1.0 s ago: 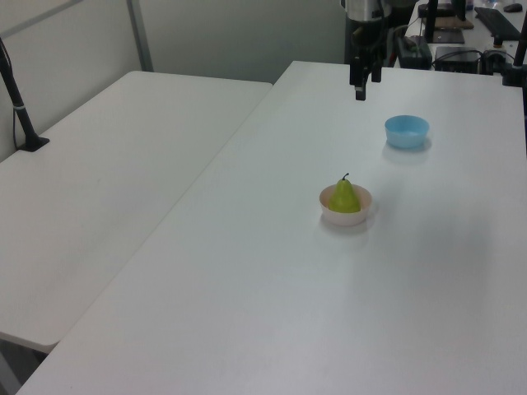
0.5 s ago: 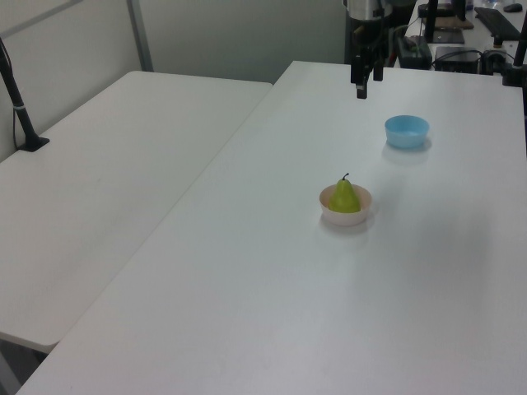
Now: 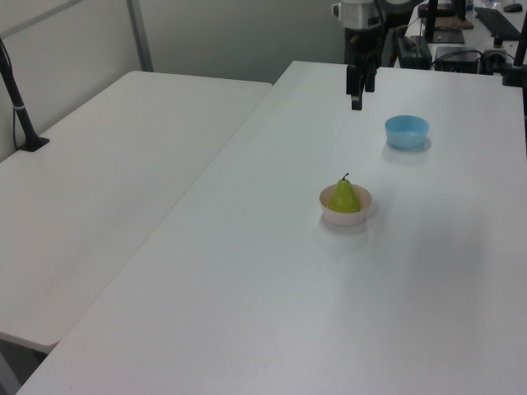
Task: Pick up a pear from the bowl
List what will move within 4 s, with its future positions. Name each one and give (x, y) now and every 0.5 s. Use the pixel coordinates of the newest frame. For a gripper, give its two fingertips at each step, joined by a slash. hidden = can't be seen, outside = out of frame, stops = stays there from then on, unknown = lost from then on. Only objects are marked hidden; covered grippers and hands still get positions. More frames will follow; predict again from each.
green pear: (344, 199) (344, 199) (344, 199) (344, 199) (340, 183) (345, 143) (354, 135) (351, 156) (347, 161)
gripper: (370, 94)/(358, 111) (357, 143)/(351, 164) (346, 174)/(340, 197) (346, 192)/(342, 209) (343, 180)/(339, 196) (349, 134)/(343, 148) (363, 122)/(357, 135) (356, 149)/(349, 164) (354, 127)/(345, 144)

